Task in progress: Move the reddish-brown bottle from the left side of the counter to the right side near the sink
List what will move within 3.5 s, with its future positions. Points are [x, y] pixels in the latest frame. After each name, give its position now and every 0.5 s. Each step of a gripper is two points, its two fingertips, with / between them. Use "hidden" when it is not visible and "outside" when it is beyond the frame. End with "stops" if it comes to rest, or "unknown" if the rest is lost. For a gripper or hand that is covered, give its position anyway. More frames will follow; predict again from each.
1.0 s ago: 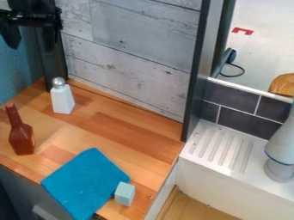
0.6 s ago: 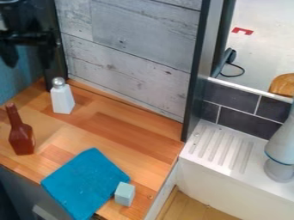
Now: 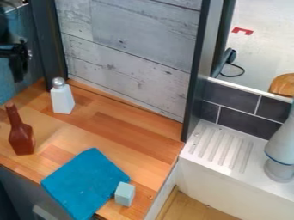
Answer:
reddish-brown bottle: [20, 134] [20, 134] [20, 134] [53, 118] [86, 102] [117, 96] [145, 125] [144, 127]
black robot gripper: [0, 80]/[18, 82] [0, 104]/[18, 104] [0, 122]/[21, 122] [36, 106]/[54, 107] [71, 90]/[87, 91] [106, 83]/[119, 85] [136, 112]/[148, 114] [126, 120]/[151, 126]

